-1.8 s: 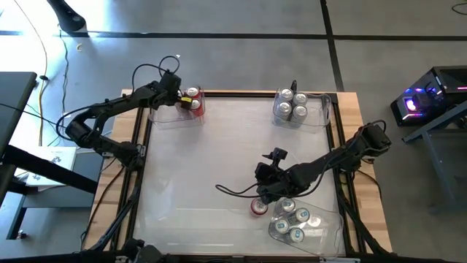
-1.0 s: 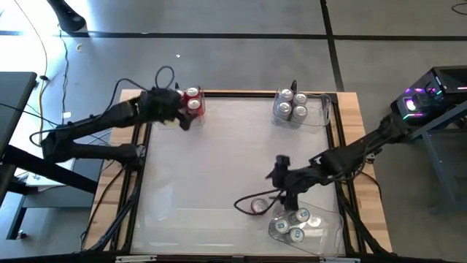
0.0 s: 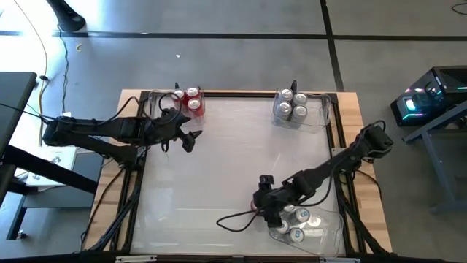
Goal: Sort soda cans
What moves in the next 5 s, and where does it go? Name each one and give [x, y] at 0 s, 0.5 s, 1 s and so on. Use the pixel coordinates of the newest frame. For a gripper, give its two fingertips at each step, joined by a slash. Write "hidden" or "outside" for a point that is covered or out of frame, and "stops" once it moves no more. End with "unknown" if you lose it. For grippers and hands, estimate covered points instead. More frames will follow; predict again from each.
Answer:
red soda can: [258, 205] [238, 183] [224, 171] [218, 167] [219, 166] [219, 166] [218, 165] [218, 164] [218, 162] [217, 160] [216, 159]
robot's left gripper: [191, 118]/[202, 130] [191, 129]/[201, 142] [189, 139]/[199, 153] [198, 154]/[206, 169] [206, 164]/[212, 180] [205, 155]/[215, 169] [191, 149]/[202, 161] [207, 159]/[215, 173] [202, 152]/[211, 165] [198, 151]/[208, 164] [199, 149]/[210, 161]
robot's right gripper: [258, 213]/[255, 196] [241, 193]/[240, 178] [219, 170]/[220, 157] [216, 171]/[218, 155] [219, 151]/[223, 133] [225, 157]/[230, 143] [228, 174]/[231, 158] [225, 150]/[232, 138] [227, 162]/[230, 152] [230, 152]/[235, 142] [224, 158]/[226, 153]

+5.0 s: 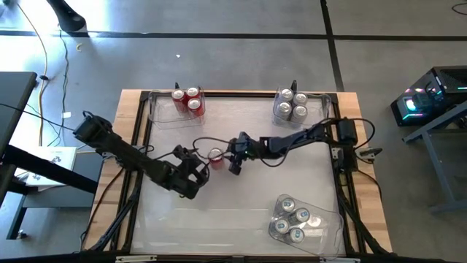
red soda can: [216, 159] [215, 159] [215, 158] [215, 157] [212, 153] [195, 132] [173, 107] [178, 108] [181, 109] stops
robot's left gripper: [199, 149]/[210, 161] [195, 149]/[205, 162] [209, 149]/[219, 162] [212, 146]/[221, 158] [212, 147]/[221, 158] [189, 116]/[200, 127] [168, 101]/[181, 107] [172, 98]/[184, 103] [177, 102]/[190, 107] [177, 104]/[190, 109] [179, 105]/[192, 111]
robot's right gripper: [224, 158]/[226, 153] [228, 169]/[229, 163] [239, 170]/[241, 164] [249, 164]/[251, 158] [255, 162]/[258, 156] [267, 159]/[271, 153] stops

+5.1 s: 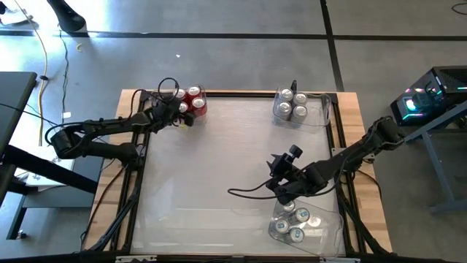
red soda can: [183, 111] [182, 111] [182, 111] [182, 111] [183, 111] [187, 113] [192, 118] [202, 132] [211, 148] [212, 154] [212, 155]
red soda can: [181, 99] [181, 99] [181, 99] [181, 99] [181, 99] [182, 100] [186, 106] [197, 119] [210, 132] [212, 138] [213, 138]
red soda can: [195, 96] [195, 96] [195, 96] [195, 96] [195, 96] [197, 97] [200, 102] [212, 116] [225, 131] [228, 138] [228, 138]
red soda can: [199, 107] [197, 107] [197, 107] [198, 107] [198, 107] [202, 108] [207, 113] [216, 128] [225, 146] [226, 154] [227, 154]
clear plastic bin of red cans: [179, 107] [179, 107] [179, 107] [179, 107] [179, 108] [182, 109] [186, 115] [197, 127] [208, 140] [209, 145] [209, 145]
robot's left gripper: [179, 105]/[192, 111] [176, 100]/[188, 111] [164, 114]/[170, 128] [167, 116]/[170, 125] [172, 123]/[173, 124] [178, 128]/[178, 128] [183, 135]/[183, 135] [195, 148]/[195, 148] [201, 164]/[201, 164] [200, 161]/[198, 167] [194, 161]/[195, 168]
robot's right gripper: [267, 161]/[271, 155] [267, 161]/[271, 155] [263, 162]/[267, 156] [263, 162]/[267, 156] [263, 162]/[267, 156] [263, 162]/[267, 156] [258, 163]/[261, 157] [254, 163]/[257, 157] [254, 163]/[257, 157] [254, 164]/[257, 158] [245, 140]/[248, 135]

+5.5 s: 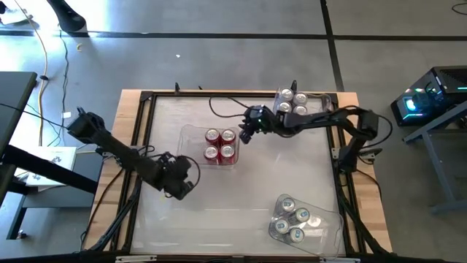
red soda can: [212, 155] [206, 149] [200, 144] [201, 133] [202, 123] [203, 113] stops
red soda can: [213, 138] [213, 136] [214, 133] [216, 126] [218, 119] [220, 112] stops
red soda can: [228, 138] [225, 141] [223, 143] [222, 137] [221, 130] [220, 123] stops
red soda can: [227, 154] [219, 154] [210, 154] [208, 144] [206, 135] [204, 125] stops
clear plastic bin of red cans: [209, 145] [207, 140] [204, 134] [207, 127] [209, 119] [212, 111] stops
robot's left gripper: [187, 169]/[188, 170] [181, 150]/[181, 150] [179, 133]/[179, 133] [185, 116]/[185, 116] [189, 102]/[189, 102] [188, 107]/[188, 107] [191, 124]/[191, 124] [192, 133]/[192, 133] [194, 140]/[194, 140] stops
robot's right gripper: [239, 125]/[242, 121] [236, 138]/[239, 133] [234, 151]/[236, 146] [232, 153]/[234, 148] [226, 146]/[228, 142] [219, 139]/[221, 135] [216, 139]/[219, 135] [233, 139]/[236, 134] [302, 138]/[306, 133] [307, 137]/[315, 126] [308, 133]/[314, 123]

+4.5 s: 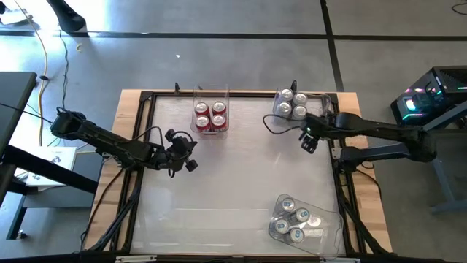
clear plastic bin of silver cans: [301, 110] [301, 110] [298, 113] [292, 117] [287, 119] [287, 119] [285, 119] [277, 126] [268, 136] stops
silver soda can: [285, 99] [285, 99] [286, 99] [285, 100] [282, 101] [282, 101] [279, 102] [265, 113] [250, 128] stops
silver soda can: [299, 102] [299, 102] [300, 104] hidden hidden hidden [287, 112] [277, 118] [266, 129] stops
silver soda can: [283, 111] [283, 111] [280, 109] [272, 106] [269, 107] [269, 108] [266, 109] [257, 123] [247, 142] stops
silver soda can: [298, 115] hidden hidden hidden hidden hidden hidden hidden hidden hidden [263, 145]
robot's right gripper: [307, 137]/[315, 126] [308, 133]/[314, 123] [300, 135]/[300, 135] [276, 132]/[276, 132] [273, 135]/[273, 134] [272, 135]/[275, 131] [271, 137]/[271, 136] [269, 147]/[269, 147] [272, 159]/[272, 159] [275, 161]/[273, 155] [280, 162]/[279, 153]

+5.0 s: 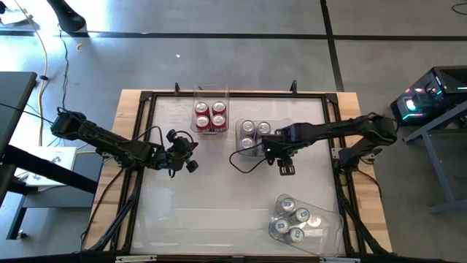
clear plastic bin of silver cans: [266, 137] [266, 137] [266, 137] [265, 137] [263, 135] [263, 134] [263, 134] [263, 134] [263, 133] [261, 128] [258, 123]
silver soda can: [263, 130] [263, 130] [263, 130] [260, 130] [258, 128] [258, 127] [258, 127] [258, 127] [257, 126] [251, 121] [248, 118]
silver soda can: [263, 145] [263, 145] [263, 145] [263, 145] [264, 142] [264, 142] [264, 142] [264, 142] [264, 140] [263, 131] [260, 127]
robot's left gripper: [198, 144]/[198, 144] [198, 144]/[198, 144] [198, 144]/[198, 144] [198, 144]/[198, 144] [202, 146]/[202, 146] [212, 151]/[213, 157] [235, 138]/[232, 148] [239, 140]/[234, 147] [238, 140]/[236, 142] [237, 142]/[236, 143] [239, 143]/[239, 144]
robot's right gripper: [280, 162]/[279, 153] [293, 133]/[300, 125] [288, 130]/[296, 124] [284, 123]/[285, 122] [278, 115]/[278, 114] [280, 115]/[284, 107] [287, 133]/[291, 125] [286, 160]/[290, 150] [284, 173]/[288, 162] stops

